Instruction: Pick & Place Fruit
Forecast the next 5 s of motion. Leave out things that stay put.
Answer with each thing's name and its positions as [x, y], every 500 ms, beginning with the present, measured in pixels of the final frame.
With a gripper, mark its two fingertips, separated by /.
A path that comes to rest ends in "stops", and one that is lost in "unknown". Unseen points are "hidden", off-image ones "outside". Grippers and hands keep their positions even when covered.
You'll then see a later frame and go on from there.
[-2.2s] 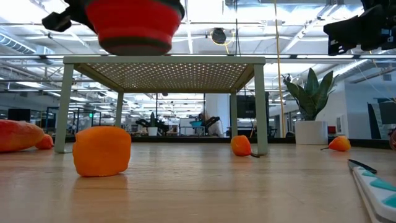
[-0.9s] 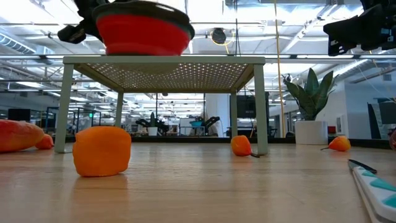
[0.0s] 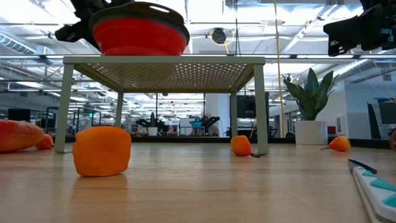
robot's left gripper: [112, 56]/[122, 49] [99, 45]/[111, 35] [87, 31]/[93, 24] [63, 17]/[64, 16] [7, 28]/[8, 28] outside outside outside outside outside outside
robot's right gripper: [328, 23]/[328, 23] [328, 22]/[328, 22] [328, 23]/[328, 23] [328, 24]/[328, 24] [323, 27]/[323, 27] stops

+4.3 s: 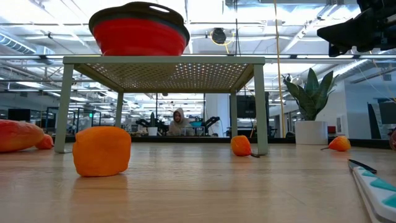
red-orange mango: [15, 136] [15, 136] [15, 136] [15, 136] [15, 136] [15, 136] [15, 136] [15, 136] [15, 136] [11, 136] [6, 123]
robot's left gripper: outside outside outside outside/[0, 99] outside/[10, 107] outside/[20, 110] outside/[22, 122] outside/[21, 139] outside/[10, 152] outside outside

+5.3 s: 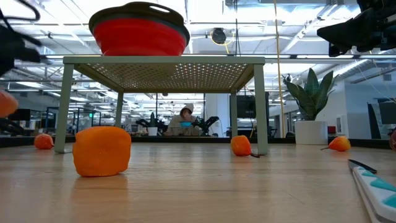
red-orange mango: [2, 103] [0, 59] hidden hidden hidden hidden hidden hidden hidden hidden hidden

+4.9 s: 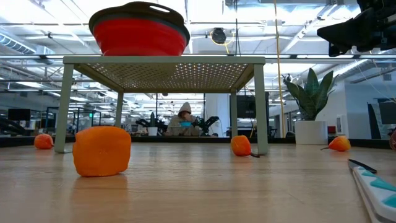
red-orange mango: hidden hidden hidden hidden [160, 2] [155, 6] [150, 9] [146, 12] hidden hidden hidden
robot's left gripper: outside outside outside outside [165, 10]/[175, 1] [148, 17]/[158, 7] [142, 19]/[153, 7] [144, 28]/[156, 14] [135, 39]/[147, 29] [137, 51]/[148, 42] [136, 51]/[147, 42]

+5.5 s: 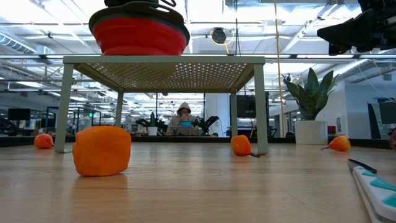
robot's left gripper: [135, 52]/[149, 42] [135, 51]/[151, 37] [143, 19]/[155, 5] outside outside outside outside outside outside outside outside

